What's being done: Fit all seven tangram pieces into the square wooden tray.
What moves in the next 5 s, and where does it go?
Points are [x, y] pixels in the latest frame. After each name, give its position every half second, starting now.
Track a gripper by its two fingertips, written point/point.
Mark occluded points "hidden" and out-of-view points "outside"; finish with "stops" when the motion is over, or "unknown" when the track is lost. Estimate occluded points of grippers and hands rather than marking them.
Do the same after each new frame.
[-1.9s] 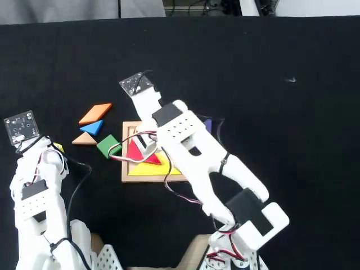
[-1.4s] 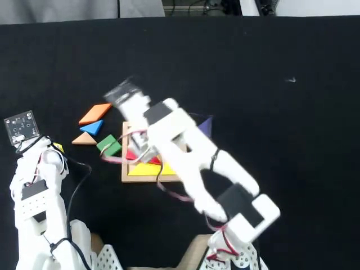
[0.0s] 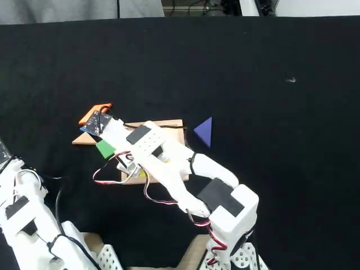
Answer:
large red triangle: hidden hidden [164, 143] [174, 127] [179, 114] hidden hidden hidden hidden [181, 115] [180, 114]
right gripper: [138, 159]/[147, 150] [147, 151]/[155, 143] [157, 142]/[163, 137] [181, 129]/[185, 125] [184, 120]/[189, 116] [181, 122]/[186, 118] [181, 124]/[186, 119] [181, 125]/[187, 119] [182, 125]/[188, 118] [181, 120]/[187, 115] [180, 116]/[185, 112]

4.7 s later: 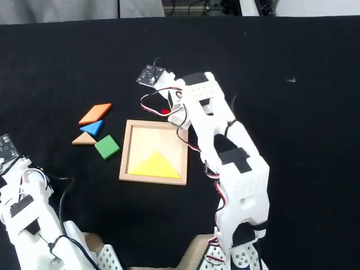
large red triangle: [181, 115] [180, 113] [177, 103] [149, 139] [140, 147] [136, 149] [134, 150] [138, 150] [138, 151] [135, 153] [131, 156]
square wooden tray: [154, 152] [154, 154] [154, 154] [154, 154] [154, 154] [154, 154] [154, 154] [154, 154] [153, 155] [151, 156] [148, 159]
large yellow triangle: [155, 167] [154, 168] [154, 169] [154, 169] [154, 169] [154, 169] [154, 169] [154, 169] [153, 170] [151, 172] [148, 174]
right gripper: [181, 118]/[186, 113] [179, 115]/[184, 111] [174, 103]/[180, 100] [147, 132]/[152, 132] [137, 140]/[143, 141] [133, 143]/[139, 144] [130, 145]/[139, 146] [139, 140]/[154, 141] [151, 136]/[165, 134] [147, 142]/[158, 138] [147, 146]/[157, 142]

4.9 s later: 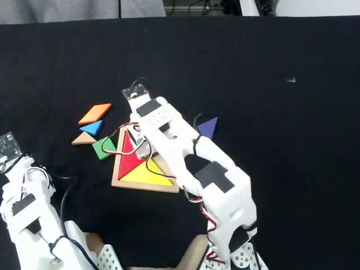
large red triangle: [131, 156] [131, 156] [131, 156] [131, 156] [131, 156] [130, 156] [135, 153] [137, 150] stops
square wooden tray: [148, 159] [148, 159] [148, 159] [148, 159] [148, 160] [147, 160] [152, 155] [155, 151] stops
large yellow triangle: [148, 174] [148, 174] [148, 174] [147, 175] [146, 175] [146, 175] [151, 170] [154, 167] stops
left gripper: [43, 174]/[47, 172] [43, 174]/[47, 172] [43, 174]/[47, 172] [43, 174]/[47, 172] [43, 174]/[47, 172] [43, 174]/[47, 172] [43, 174]/[47, 172] [44, 173]/[47, 171] [51, 160]/[56, 159] [81, 117]/[90, 119] [92, 107]/[111, 114]
right gripper: [143, 147]/[153, 143] [166, 141]/[175, 136] [152, 160]/[161, 154] [160, 154]/[170, 148] [168, 147]/[178, 142] [176, 141]/[187, 137] [180, 133]/[191, 129] [183, 126]/[195, 123] [197, 117]/[208, 116] [216, 117]/[230, 117] [219, 116]/[234, 118]

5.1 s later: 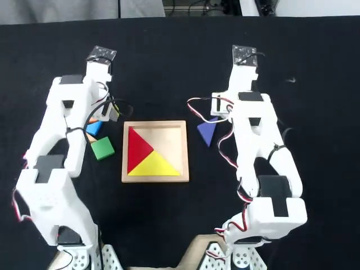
orange parallelogram: [95, 114] [95, 114] [97, 117] [97, 115] [96, 109] [107, 119] [143, 123] [201, 146] [200, 151] stops
small tan triangle: [84, 140] [84, 140] [84, 140] [84, 145] [83, 153] hidden hidden [83, 153] hidden [83, 153] [83, 153]
left gripper: [94, 107]/[115, 114] [91, 107]/[108, 114] [94, 112]/[104, 119] [95, 112]/[102, 117] [94, 106]/[101, 110] [104, 116]/[112, 117] [129, 130]/[139, 131] [157, 145]/[171, 144] [135, 132]/[147, 130] [68, 153]/[79, 148] [64, 157]/[74, 153]
right gripper: [219, 116]/[234, 118] [219, 118]/[234, 119] [219, 118]/[234, 119] [219, 118]/[234, 119] [219, 118]/[234, 119] [223, 117]/[237, 118] [226, 116]/[241, 118] [239, 113]/[253, 118] [239, 113]/[253, 118] [221, 136]/[236, 136] [207, 143]/[222, 141]

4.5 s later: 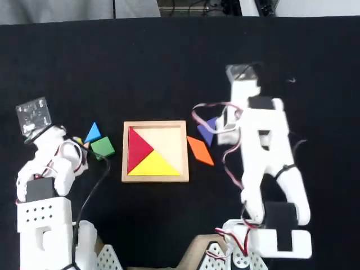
orange parallelogram: [200, 151] [200, 151] [200, 151] [202, 150] [199, 150] [172, 147] [175, 156] stops
left gripper: [68, 153]/[79, 148] [64, 157]/[74, 153] [60, 161]/[68, 157] stops
right gripper: [221, 136]/[236, 136] [207, 143]/[222, 141] [193, 150]/[208, 146] [195, 151]/[209, 147] [192, 151]/[206, 146] [166, 151]/[179, 145] [168, 158]/[181, 152] [167, 159]/[182, 153] [166, 142]/[177, 137] [165, 136]/[173, 132] [167, 142]/[174, 137]

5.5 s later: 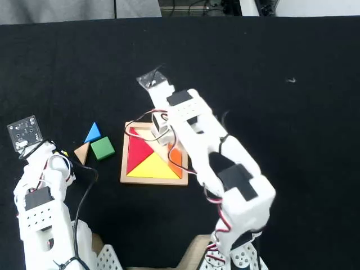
left gripper: [60, 162]/[67, 158] [60, 162]/[67, 159] [60, 162]/[67, 159] [62, 162]/[69, 160] [68, 161]/[75, 159] stops
right gripper: [168, 137]/[175, 133] [189, 133]/[198, 130] [209, 128]/[221, 128] [223, 125]/[237, 126] [206, 130]/[221, 128] [197, 130]/[213, 128] [197, 128]/[215, 126] [191, 132]/[209, 127] [195, 134]/[212, 130] [204, 132]/[218, 130] [203, 128]/[217, 125]

